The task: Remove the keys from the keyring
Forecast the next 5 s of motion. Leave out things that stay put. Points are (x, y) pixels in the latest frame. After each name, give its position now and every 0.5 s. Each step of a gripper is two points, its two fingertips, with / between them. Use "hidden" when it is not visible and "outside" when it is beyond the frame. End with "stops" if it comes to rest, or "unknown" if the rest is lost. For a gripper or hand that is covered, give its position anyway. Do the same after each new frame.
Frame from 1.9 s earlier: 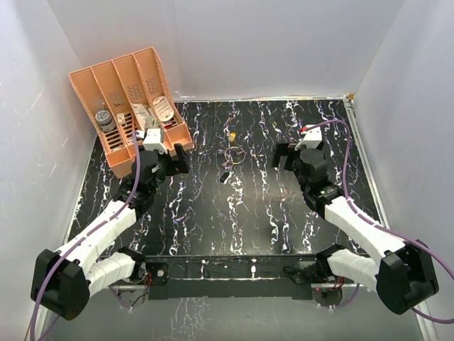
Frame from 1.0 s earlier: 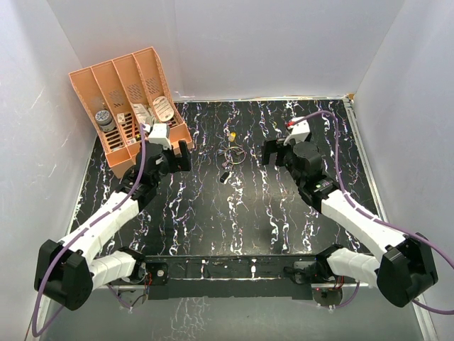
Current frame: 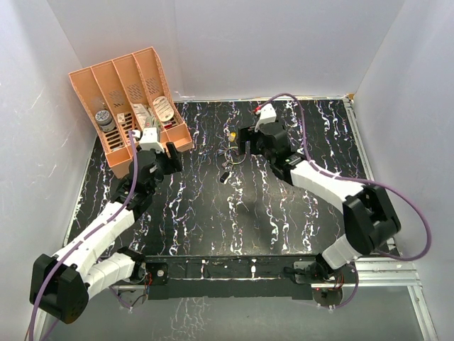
metal keyring with keys: (232, 156) (232, 156) (232, 156) (231, 156) (229, 154) (232, 150) (230, 126) (224, 145) (221, 152) (218, 152) (216, 153)
robot's left gripper: (163, 154)/(180, 152) (164, 156)/(179, 155) (165, 158)/(180, 157) (163, 157)/(179, 156) (162, 158)/(178, 157) (162, 158)/(178, 156) (181, 152)/(192, 153) (196, 139)/(206, 146) (200, 135)/(211, 143) (206, 135)/(211, 139) (211, 141)/(213, 142)
robot's right gripper: (238, 140)/(259, 136) (237, 149)/(252, 145) (234, 150)/(249, 146) (235, 152)/(247, 149) (236, 147)/(238, 147) (244, 149)/(245, 148) (234, 126)/(235, 126) (228, 130)/(230, 130) (222, 136)/(224, 135) (218, 140)/(220, 139) (218, 139)/(220, 138)

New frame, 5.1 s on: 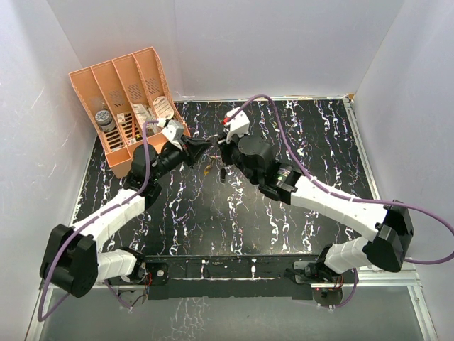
metal keyring with keys: (216, 153) (211, 141) (210, 138) (209, 137) (207, 136) (213, 141) (221, 149) hidden (226, 150) (231, 160) hidden
robot's left gripper: (210, 141)/(211, 142) (202, 131)/(203, 133) (202, 129)/(203, 130) (200, 127)/(201, 128) (198, 127)/(200, 128) (197, 126)/(199, 127) (189, 124)/(192, 125) (188, 129)/(193, 132) (205, 131)/(211, 136) (213, 130)/(222, 146) (229, 137)/(237, 154)
robot's right gripper: (217, 141)/(222, 139) (230, 160)/(251, 149) (219, 161)/(235, 151) (211, 159)/(226, 149) (208, 156)/(221, 147) (213, 147)/(215, 146) (225, 145)/(226, 144) (245, 139)/(247, 138) (247, 134)/(248, 133) (241, 134)/(242, 133) (237, 136)/(239, 135)

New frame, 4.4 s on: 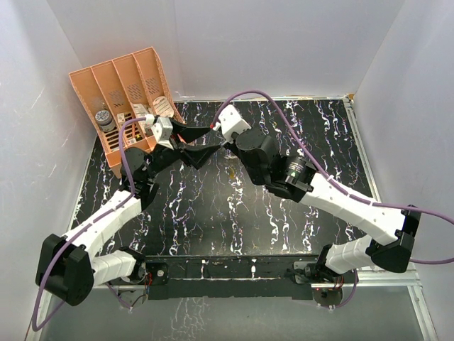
metal keyring with keys: (231, 160) hidden hidden hidden (236, 170) (236, 168) (235, 168) (235, 168) hidden (231, 163) (230, 162)
robot's left gripper: (210, 128)/(220, 144) (224, 134)/(232, 151) (234, 137)/(243, 152) (230, 134)/(238, 144) (232, 135)/(237, 142) (233, 137)/(237, 143) stops

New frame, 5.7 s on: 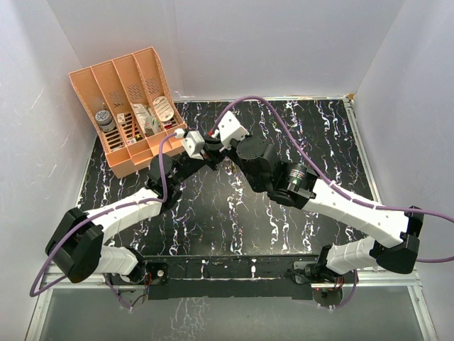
metal keyring with keys: (228, 161) (222, 157) (221, 156) (218, 155) (214, 154) (212, 152) (207, 144) (193, 133) (181, 136) (182, 138) (187, 137)
robot's left gripper: (235, 137)/(237, 139) (227, 131)/(229, 132) (221, 128)/(223, 130) (219, 127)/(220, 129) (215, 128)/(217, 129) (209, 124)/(211, 125) (206, 120)/(208, 121) (164, 107)/(166, 108) (163, 112)/(165, 113) (174, 116)/(176, 116) (179, 116)/(181, 117)
robot's right gripper: (237, 137)/(238, 136) (234, 135)/(236, 134) (231, 135)/(232, 134) (224, 139)/(226, 138) (217, 142)/(219, 141) (211, 139)/(213, 138) (210, 137)/(211, 136) (218, 159)/(219, 157) (244, 142)/(245, 141) (273, 163)/(274, 163) (263, 167)/(281, 167)

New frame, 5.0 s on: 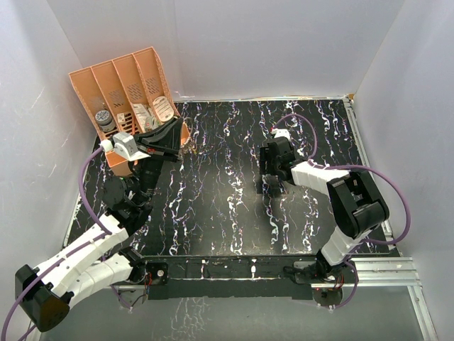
metal keyring with keys: (187, 137) (192, 139) (198, 137) (201, 138) (203, 139) (205, 140) (208, 143) (221, 140) (217, 158) stops
robot's left gripper: (179, 116)/(181, 117) (186, 118)/(188, 118) (193, 116)/(195, 117) (196, 118)/(198, 118) (199, 117)/(200, 118) (196, 116)/(197, 117) (190, 115)/(193, 116) (185, 122)/(195, 123) (196, 130)/(209, 136) (206, 137)/(224, 152) (212, 140)/(227, 155)
robot's right gripper: (264, 167)/(281, 167) (251, 162)/(268, 158) (226, 169)/(239, 157) (206, 166)/(219, 149) (199, 163)/(211, 147) (205, 154)/(208, 151) (212, 152)/(213, 151) (219, 142)/(221, 141) (231, 149)/(232, 148) stops

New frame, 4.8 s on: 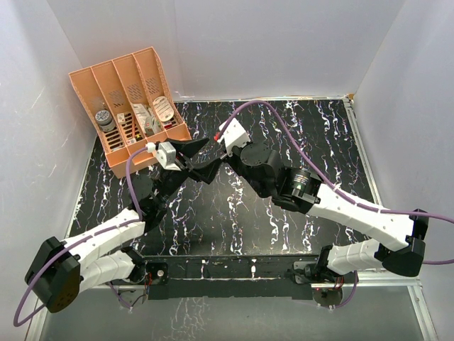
metal keyring with keys: (219, 161) (219, 161) (219, 161) (219, 161) hidden hidden (217, 161) (216, 162) (212, 165) stops
robot's left gripper: (209, 138)/(225, 154) (213, 139)/(228, 154) (214, 137)/(228, 151) (215, 136)/(226, 146) (216, 135)/(226, 143) (218, 135)/(225, 141) (219, 136)/(224, 140) (217, 137)/(220, 139) (214, 142)/(216, 144) (212, 149)/(214, 152) (213, 154)/(215, 157)

